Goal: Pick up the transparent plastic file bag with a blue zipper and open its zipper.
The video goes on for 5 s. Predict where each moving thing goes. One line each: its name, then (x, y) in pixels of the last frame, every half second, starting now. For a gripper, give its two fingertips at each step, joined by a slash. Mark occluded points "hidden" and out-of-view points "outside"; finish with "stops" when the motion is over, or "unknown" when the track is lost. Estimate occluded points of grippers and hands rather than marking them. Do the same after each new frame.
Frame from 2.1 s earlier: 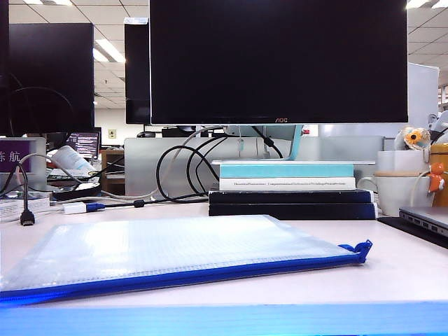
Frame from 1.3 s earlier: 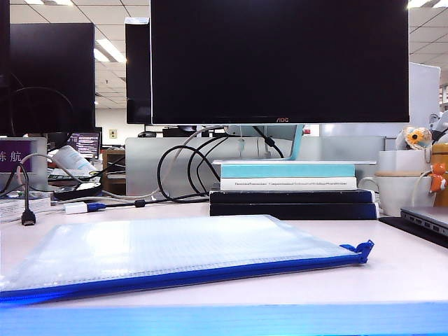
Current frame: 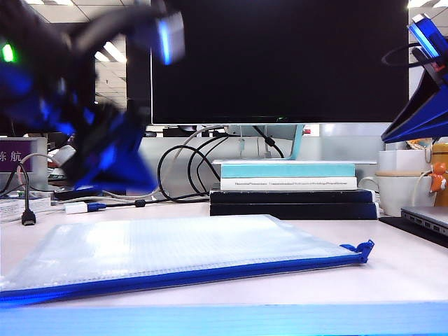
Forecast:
transparent file bag with blue zipper: (174, 249) (174, 249) (174, 249) (173, 247) (176, 232) (183, 181) (127, 143) (79, 65) (85, 55) (110, 47) (156, 71)
left gripper: (155, 191)/(153, 186) (143, 261)/(138, 233) (151, 302)/(141, 245) (166, 285)/(153, 250) (154, 249)/(150, 237) (159, 143)/(154, 140) (72, 54)/(75, 50) outside outside outside outside
right gripper: (382, 136)/(384, 141) (379, 132)/(382, 136) (379, 132)/(382, 137) (380, 135)/(384, 140) (378, 132)/(383, 141) (365, 112)/(378, 133) (344, 49)/(348, 89) (299, 1)/(293, 18) (288, 0)/(282, 6) (283, 0)/(278, 1) outside

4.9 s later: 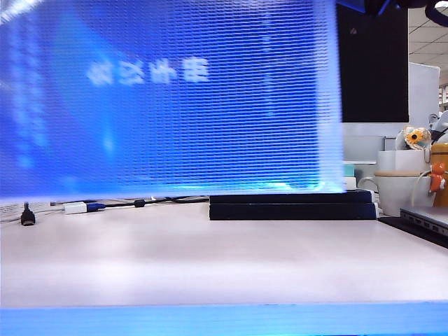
transparent file bag with blue zipper: (155, 66) (161, 91) (149, 110) (143, 109) (138, 106) (164, 120) (238, 81) (237, 62) (213, 52) (190, 47) (199, 52)

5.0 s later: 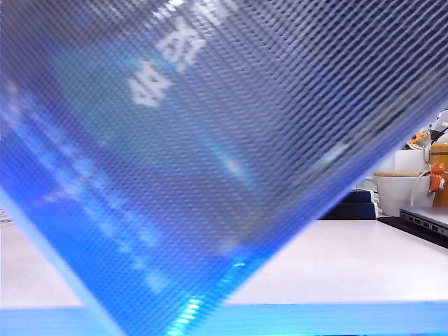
transparent file bag with blue zipper: (199, 52) (199, 51) (208, 56) (215, 67) (212, 66) (214, 94) (84, 227) (92, 229) (264, 156) (125, 119) (289, 109)

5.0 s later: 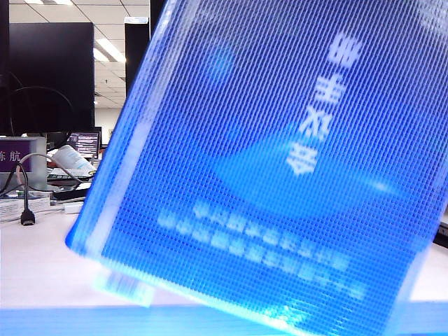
transparent file bag with blue zipper: (298, 108) (203, 106) (188, 108) (224, 112) (289, 92) (310, 54) (315, 30) (306, 36) (286, 62) (262, 84) (308, 114)
left gripper: outside outside outside outside outside outside (98, 75)/(104, 72) (83, 73)/(94, 67) (112, 39)/(133, 27) outside outside

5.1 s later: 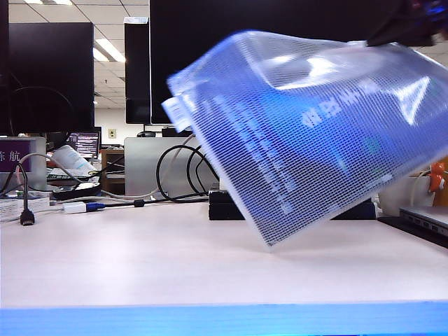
transparent file bag with blue zipper: (322, 123) (362, 184) (387, 253) (385, 260) stops
right gripper: (365, 43)/(368, 47) (407, 70)/(416, 74) (409, 53)/(426, 60) (414, 10)/(430, 19) outside outside outside outside outside outside outside

